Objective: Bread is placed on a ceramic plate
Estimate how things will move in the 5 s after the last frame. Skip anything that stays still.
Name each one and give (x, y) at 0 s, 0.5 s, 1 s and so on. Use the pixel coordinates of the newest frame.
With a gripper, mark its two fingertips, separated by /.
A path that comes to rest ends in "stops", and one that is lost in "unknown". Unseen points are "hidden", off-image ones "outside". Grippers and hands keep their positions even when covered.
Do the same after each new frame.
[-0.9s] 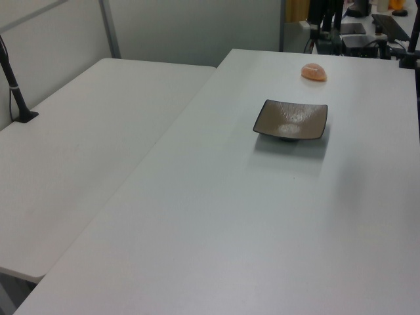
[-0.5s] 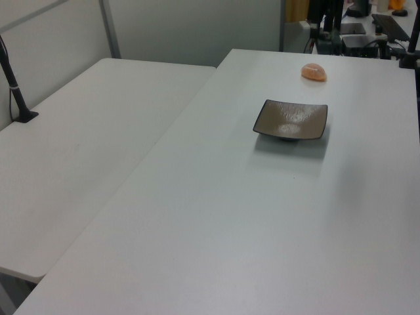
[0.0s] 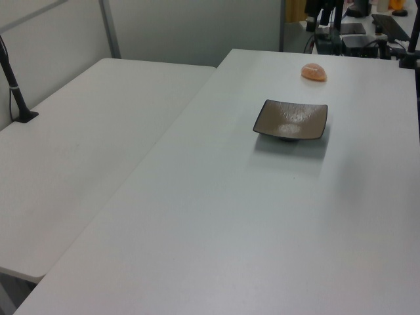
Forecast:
small bread roll: (314, 72) (314, 72) (314, 72) (314, 72) (314, 72) (314, 72) (314, 72) (313, 73) (307, 68) (298, 64) (297, 75)
gripper: (323, 26)/(311, 32) (328, 24)/(319, 36) (325, 25)/(317, 40) (321, 36)/(311, 51) (324, 53)/(313, 68) (319, 60)/(308, 74) (323, 61)/(312, 76) (319, 70)/(312, 78) (310, 67)/(307, 70) (301, 60)/(298, 63) (302, 71)/(299, 74)

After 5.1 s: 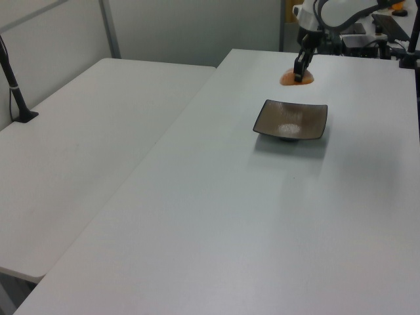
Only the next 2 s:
small bread roll: (297, 77) (295, 108) (292, 121) stops
gripper: (301, 78)/(298, 81) (299, 105)/(296, 111) (300, 105)/(294, 118) (305, 83)/(295, 96) (325, 32)/(312, 41)

